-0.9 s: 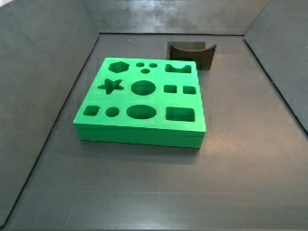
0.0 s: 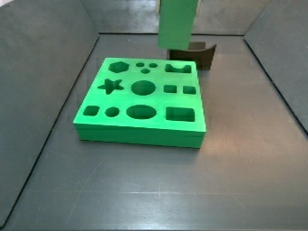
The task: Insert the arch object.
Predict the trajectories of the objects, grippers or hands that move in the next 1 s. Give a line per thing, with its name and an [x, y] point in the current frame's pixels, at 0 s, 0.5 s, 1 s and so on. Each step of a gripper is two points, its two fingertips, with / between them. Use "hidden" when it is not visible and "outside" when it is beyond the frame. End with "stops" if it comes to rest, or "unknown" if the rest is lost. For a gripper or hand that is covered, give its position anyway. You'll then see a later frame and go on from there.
green arch block: [177, 19] [182, 45] [182, 48]
robot gripper: [158, 14]/[197, 15] [166, 41]/[198, 44] [167, 46]/[197, 48]

